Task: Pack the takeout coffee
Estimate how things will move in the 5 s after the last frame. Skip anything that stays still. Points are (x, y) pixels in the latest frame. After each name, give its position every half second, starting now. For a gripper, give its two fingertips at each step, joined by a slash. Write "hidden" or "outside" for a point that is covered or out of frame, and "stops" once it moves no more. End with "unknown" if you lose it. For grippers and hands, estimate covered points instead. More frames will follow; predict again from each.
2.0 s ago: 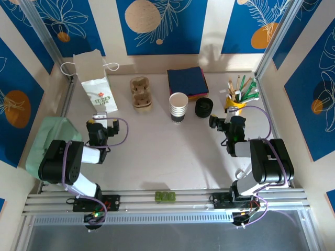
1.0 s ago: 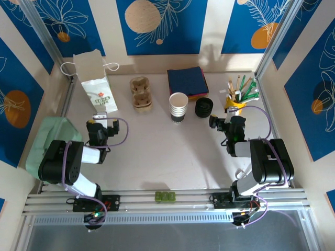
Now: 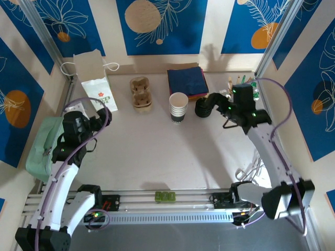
green paper cup: (178, 104) (178, 104) (178, 104) (178, 104) (177, 104) (178, 102) (179, 96) (177, 98) (172, 123) (170, 139) (170, 140)
robot's left gripper: (88, 119)/(105, 110) (102, 120)/(117, 114) (105, 120)/(120, 114) (105, 123)/(120, 117) (105, 122)/(120, 117) (105, 122)/(120, 117) (104, 123)/(120, 117) (102, 120)/(118, 114) stops
robot's right gripper: (210, 101)/(226, 110) (182, 93)/(196, 96) (183, 98)/(192, 99) (186, 99)/(189, 100) (186, 100)/(188, 100) (188, 98)/(188, 98) (190, 92)/(190, 92) (188, 90)/(188, 90) (182, 122)/(182, 122) (180, 133)/(180, 133) (180, 135)/(181, 135)

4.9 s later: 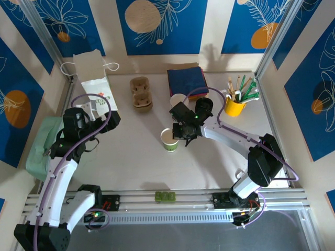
robot's right gripper: (180, 135)/(180, 135) (178, 136)/(182, 136) (178, 125)/(187, 125) (202, 109)/(212, 111) (207, 103)/(216, 106) (207, 104)/(215, 107) (207, 104)/(215, 107) (208, 105)/(214, 108) (208, 105)/(213, 107) (208, 106)/(210, 107) (208, 105)/(210, 106)

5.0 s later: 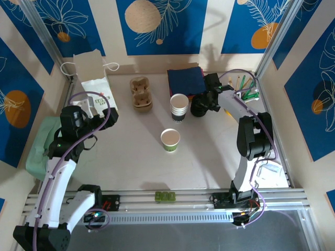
black cup lid: (200, 101) (203, 94) (189, 105) (181, 124) (173, 130) (172, 131) (171, 130) (163, 127) (156, 126) (155, 129) (155, 129)
robot's left gripper: (98, 116)/(115, 111) (99, 116)/(115, 111) (125, 118)/(138, 114) (159, 123)/(169, 125) (163, 126)/(170, 126) (166, 131)/(169, 131) (166, 131)/(168, 131) (160, 128)/(162, 127) (151, 129)/(152, 126) (150, 132)/(151, 129) (150, 132)/(151, 129)
robot's right gripper: (208, 105)/(210, 106) (211, 98)/(213, 99) (200, 105)/(201, 105) (189, 123)/(190, 123) (181, 128)/(183, 128) (179, 129)/(181, 128) (176, 129)/(184, 128) (184, 124)/(195, 118) (176, 138)/(183, 125) (169, 137)/(172, 125) (164, 140)/(165, 131)

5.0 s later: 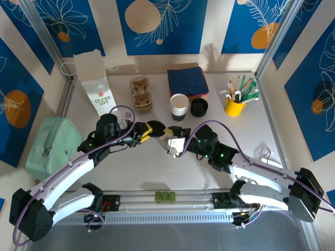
black cup lid: (155, 129) (155, 128) (154, 127) (156, 129) (164, 127) (174, 123) (180, 123) (177, 132) (176, 135) (175, 136) (173, 136)
robot's left gripper: (150, 132)/(151, 129) (150, 132)/(151, 128) (149, 131)/(151, 126) (135, 130)/(140, 121) (123, 131)/(130, 123) (120, 133)/(128, 125) (120, 134)/(128, 126) (120, 135)/(129, 127) (121, 136)/(129, 127) stops
robot's right gripper: (164, 140)/(165, 131) (162, 135)/(163, 129) (163, 132)/(163, 131) (164, 133)/(164, 133) (164, 129)/(164, 129) (175, 121)/(175, 121) (188, 122)/(188, 122) (185, 130)/(185, 130) (184, 132)/(184, 132) (182, 133)/(183, 135) (182, 136)/(184, 137)

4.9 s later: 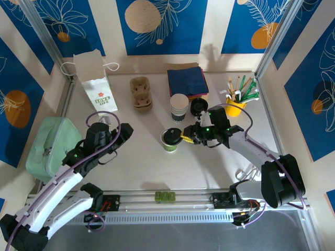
robot's left gripper: (122, 136)/(131, 128) (123, 137)/(132, 129) (124, 137)/(133, 128) (124, 137)/(133, 128) (132, 138)/(142, 130) (149, 134)/(159, 129) (157, 136)/(166, 133) (158, 137)/(167, 134) stops

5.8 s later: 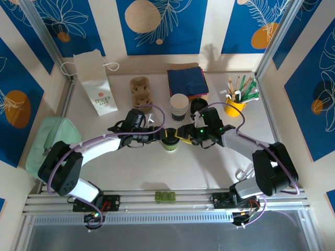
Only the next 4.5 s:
green paper cup: (170, 140) (170, 140) (170, 140) (170, 140) (170, 140) (170, 140) (170, 140) (171, 139) (174, 138) (177, 136)
black cup lid: (170, 136) (170, 136) (170, 136) (170, 136) (170, 136) (170, 136) (170, 136) (171, 136) (174, 134) (177, 132)
robot's left gripper: (160, 138)/(166, 136) (161, 137)/(167, 135) (160, 136)/(167, 134) (155, 128)/(165, 126) (125, 124)/(138, 120) (118, 127)/(130, 124) stops
robot's right gripper: (177, 136)/(183, 140) (176, 135)/(183, 139) (177, 132)/(184, 135) (175, 126)/(183, 129) (166, 132)/(182, 131) (163, 137)/(181, 132) (163, 138)/(180, 132) (164, 138)/(179, 134) (164, 138)/(179, 133) (166, 136)/(179, 132)

